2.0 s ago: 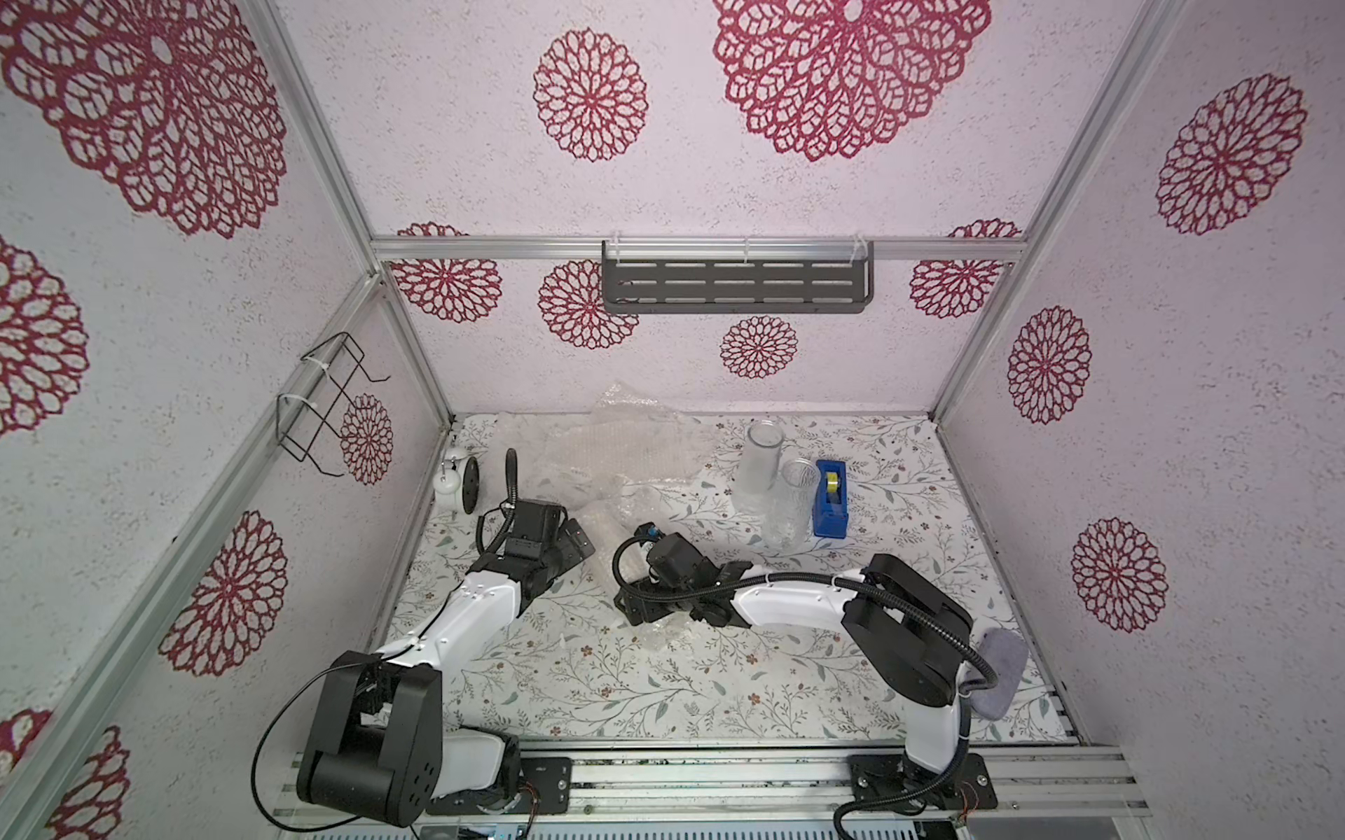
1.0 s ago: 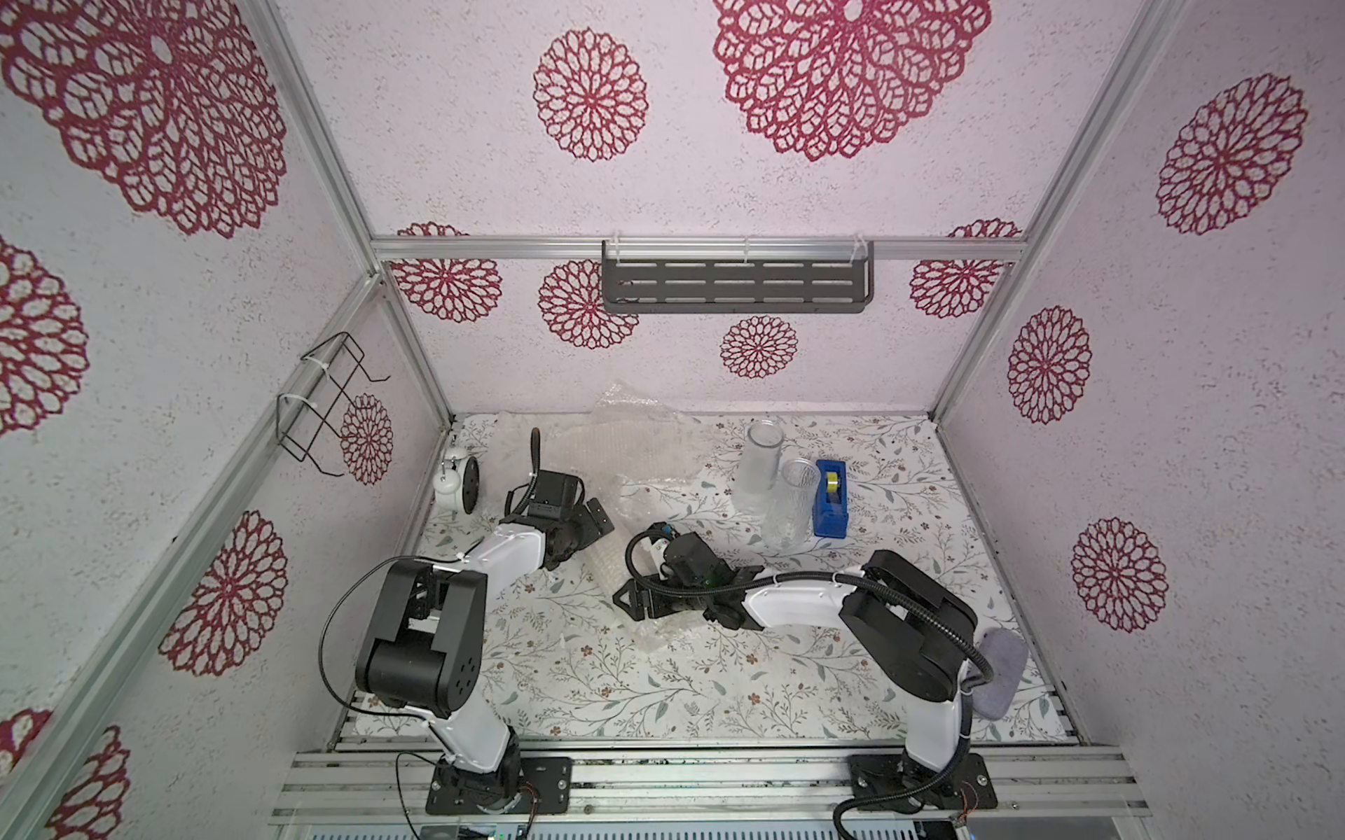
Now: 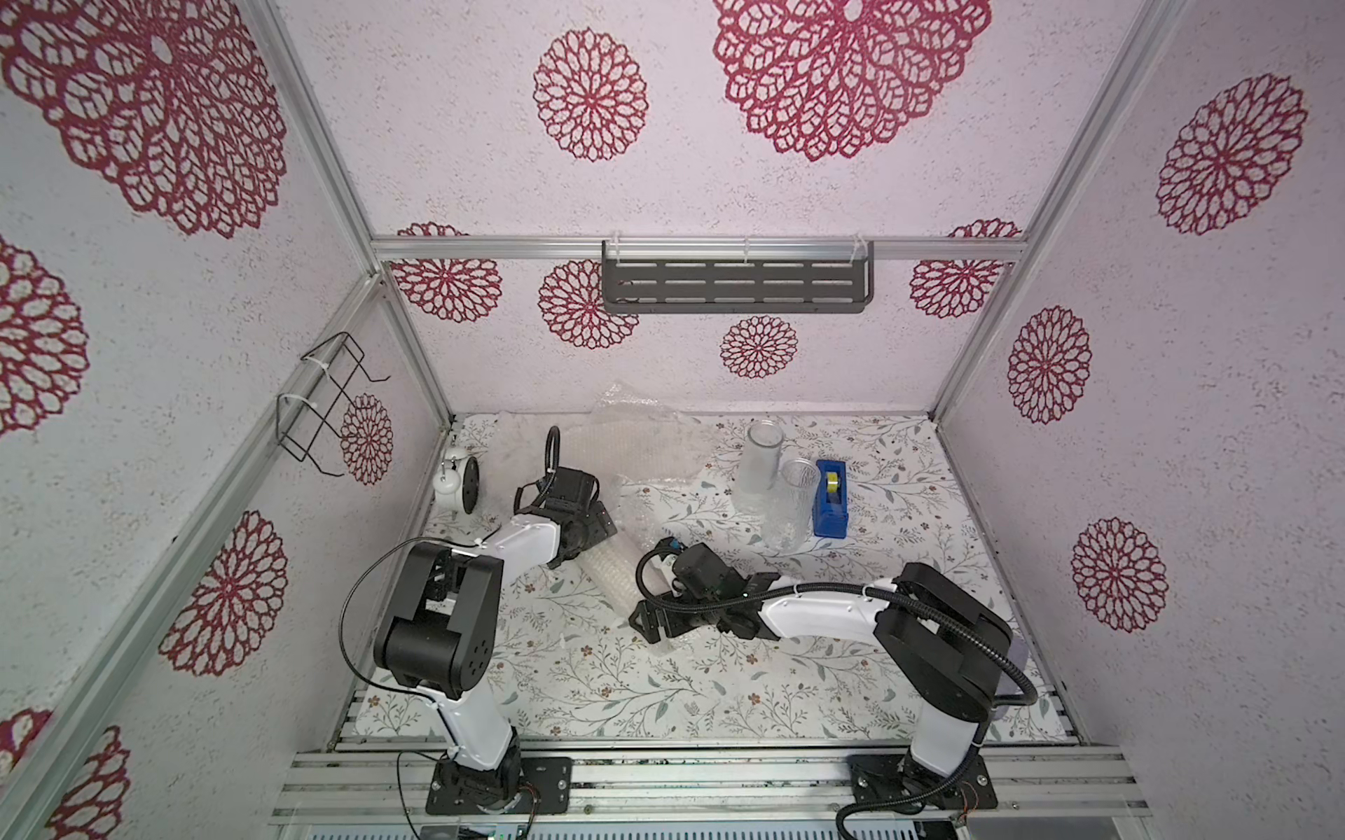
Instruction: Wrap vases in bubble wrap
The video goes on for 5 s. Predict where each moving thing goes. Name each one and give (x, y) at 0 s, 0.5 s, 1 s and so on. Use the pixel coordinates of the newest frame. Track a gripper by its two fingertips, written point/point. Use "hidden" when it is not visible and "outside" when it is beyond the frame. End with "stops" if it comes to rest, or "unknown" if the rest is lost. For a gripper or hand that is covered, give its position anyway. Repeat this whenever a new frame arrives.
robot's left gripper: (562, 549)/(603, 525) (560, 550)/(602, 527) (562, 550)/(604, 527) (562, 550)/(605, 528) (568, 547)/(612, 525) (554, 524)/(600, 499) (574, 555)/(621, 534) (587, 549)/(630, 530) stops
robot's right gripper: (631, 623)/(673, 606) (654, 629)/(697, 610) (632, 601)/(675, 573) (630, 617)/(669, 588) (633, 610)/(669, 590) (631, 600)/(666, 591) (630, 595)/(663, 595) (628, 595)/(664, 596) (633, 611)/(676, 601) (625, 606)/(670, 584) (628, 601)/(663, 586)

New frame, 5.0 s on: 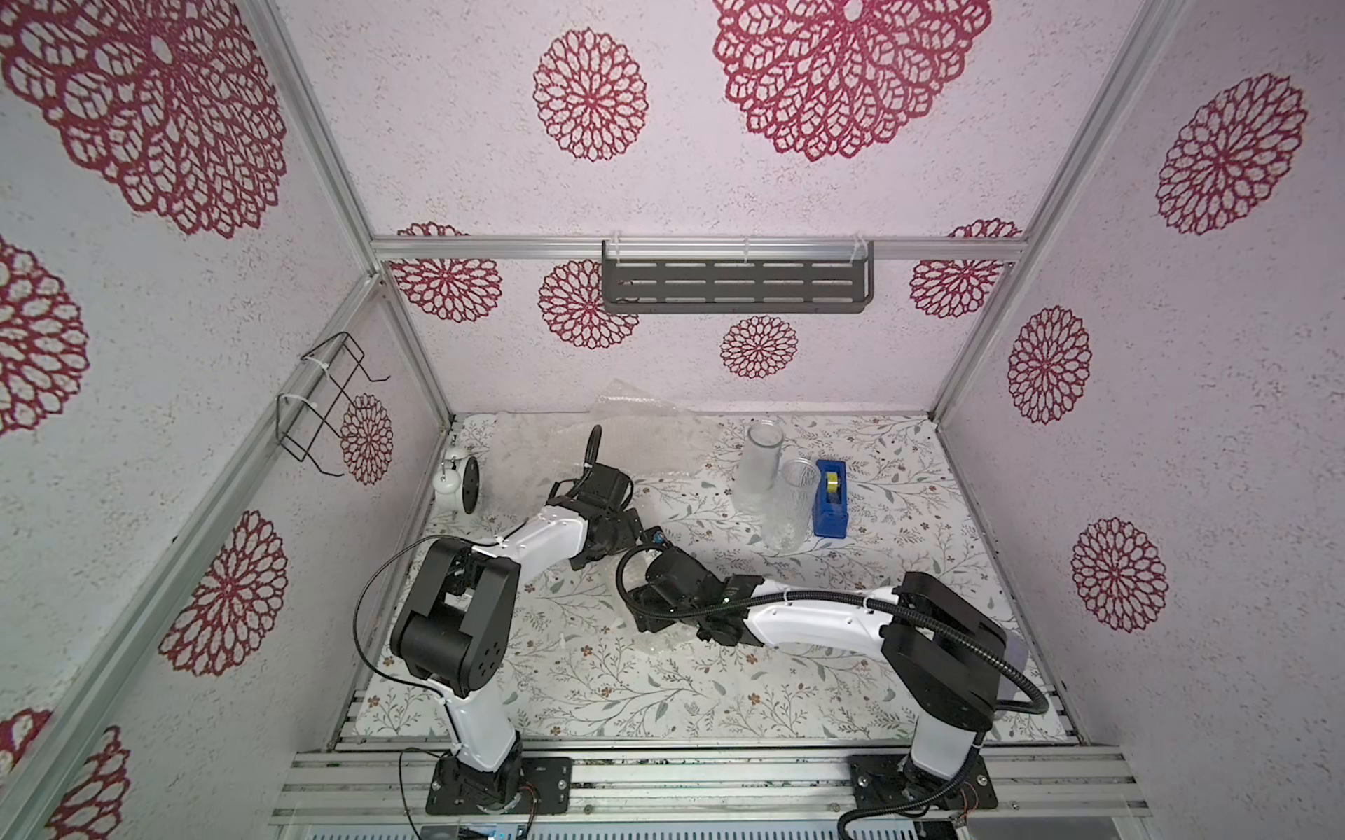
robot's right gripper: (628, 601)/(663, 586) (636, 592)/(666, 587) (632, 592)/(664, 589) (634, 597)/(673, 589) (678, 565)/(703, 568) (667, 570)/(678, 572) (661, 570)/(662, 570) (642, 574)/(644, 574) (633, 574)/(634, 574) (623, 571)/(625, 571) (626, 572)/(643, 567)

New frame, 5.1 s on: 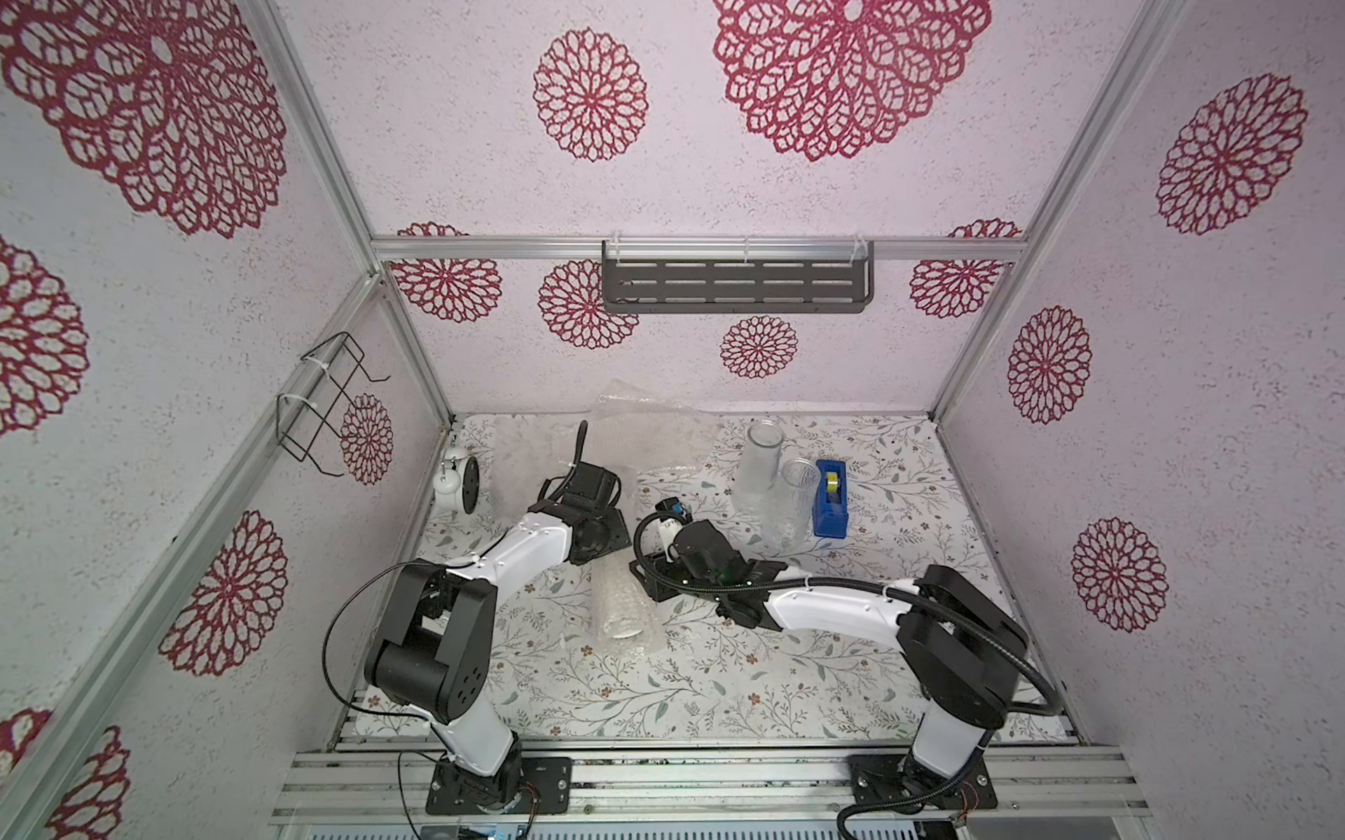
robot's right gripper: (632, 564)/(650, 559) (773, 482)/(792, 481) (856, 499)/(871, 508) (842, 497)/(853, 504) (836, 500)/(843, 505) (832, 499)/(836, 502) (832, 499)/(833, 500) (834, 486)/(835, 486) (844, 495)/(845, 495) (845, 534)/(846, 535) (841, 549)/(842, 551)

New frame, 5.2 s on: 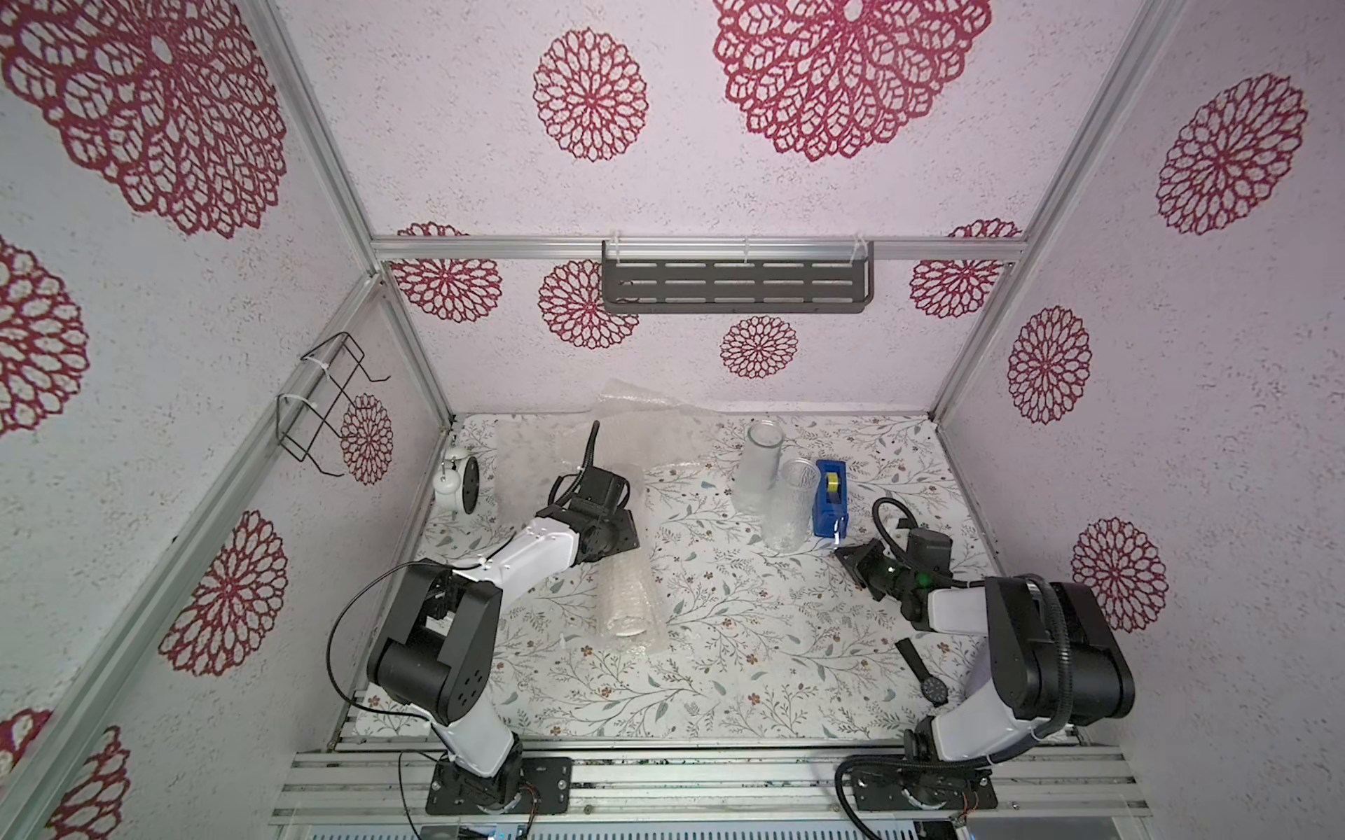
vase rolled in bubble wrap: (626, 586) (626, 586) (626, 586) (626, 586) (631, 589) (645, 596) (654, 599) stops
robot's left gripper: (606, 543)/(634, 534) (607, 543)/(634, 534) (607, 543)/(634, 534) (606, 543)/(634, 534) (610, 542)/(639, 535) (641, 548)/(669, 546) (654, 552)/(681, 551) stops
robot's right gripper: (836, 552)/(837, 553) (823, 547)/(824, 549) (821, 547)/(822, 548) (813, 557)/(814, 559) (803, 548)/(804, 549) (716, 569)/(717, 568) (678, 617)/(679, 615) (651, 611)/(652, 609) (686, 617)/(687, 616) (680, 603)/(681, 602) (686, 601)/(687, 600)

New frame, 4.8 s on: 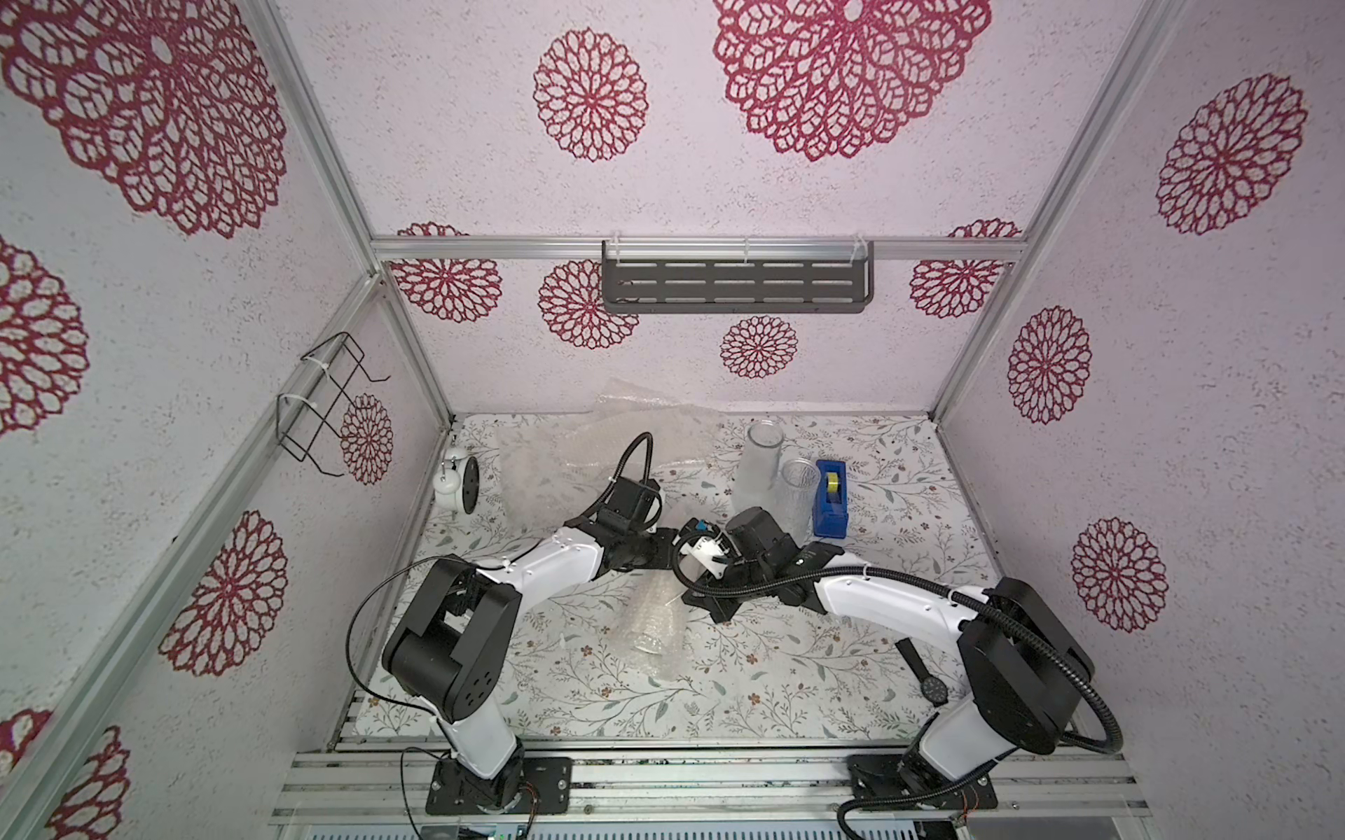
robot's right gripper: (685, 599)/(686, 598) (685, 606)/(687, 605) (685, 605)/(697, 595) (694, 607)/(713, 593) (683, 603)/(704, 589) (668, 602)/(696, 584) (651, 600)/(687, 578) (659, 597)/(696, 574) (668, 602)/(707, 582) (687, 608)/(713, 597) (693, 603)/(714, 595)

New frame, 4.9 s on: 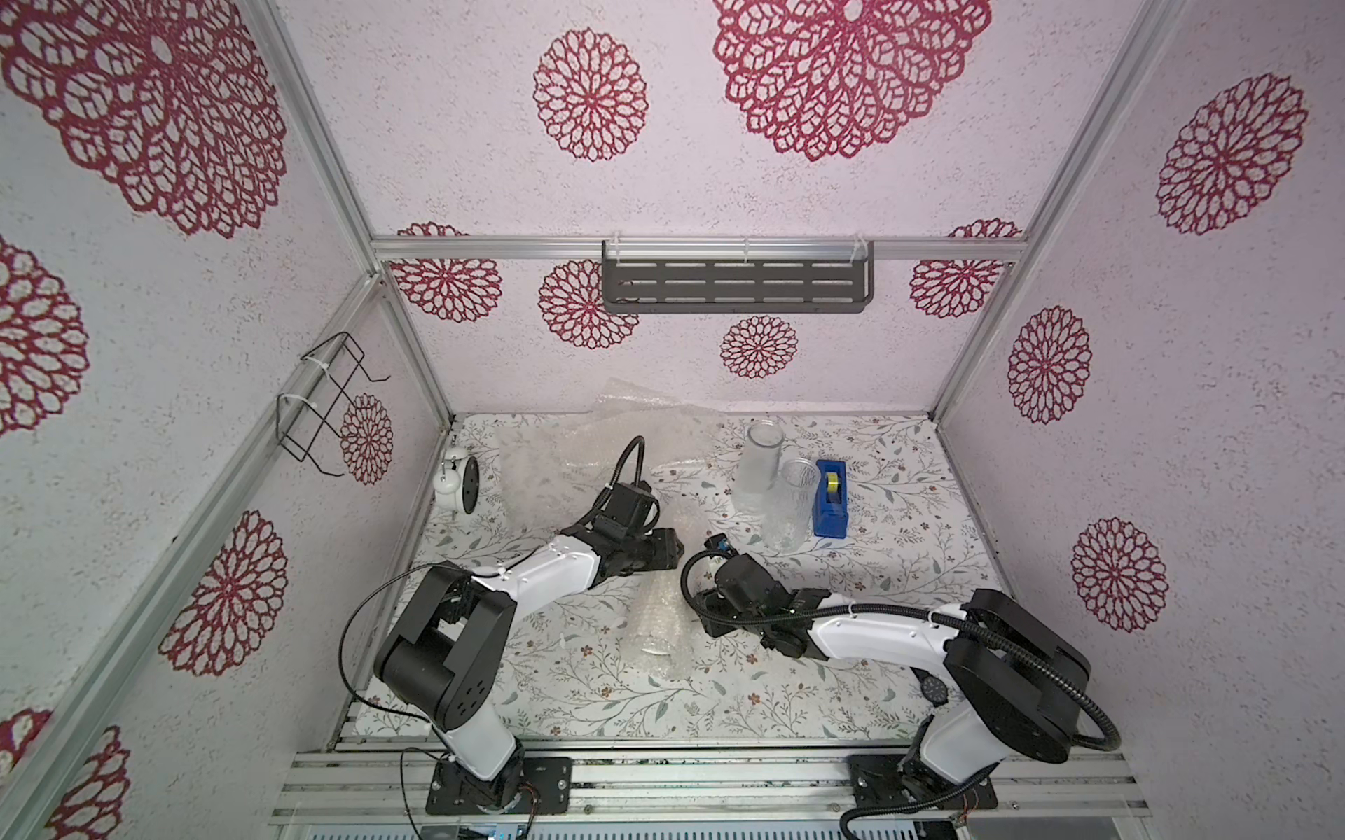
vase rolled in bubble wrap: (662, 603) (664, 605) (664, 608) (664, 609) (665, 612) (664, 616) (605, 633) (501, 636) (479, 636) stops
robot's left gripper: (656, 554)/(682, 551) (655, 553)/(681, 551) (656, 553)/(679, 551) (634, 556)/(683, 552) (639, 587)/(691, 591) (646, 593)/(688, 596) (584, 601)/(630, 592) (463, 650)/(497, 608) (445, 652)/(470, 607) (452, 604)/(486, 552) (536, 498)/(580, 469)
robot's right gripper: (693, 603)/(716, 595) (697, 602)/(719, 594) (695, 604)/(721, 595) (754, 576)/(785, 572) (752, 580)/(787, 575) (758, 573)/(794, 568) (792, 554)/(832, 554) (810, 541)/(856, 546) (827, 546)/(877, 555) stops

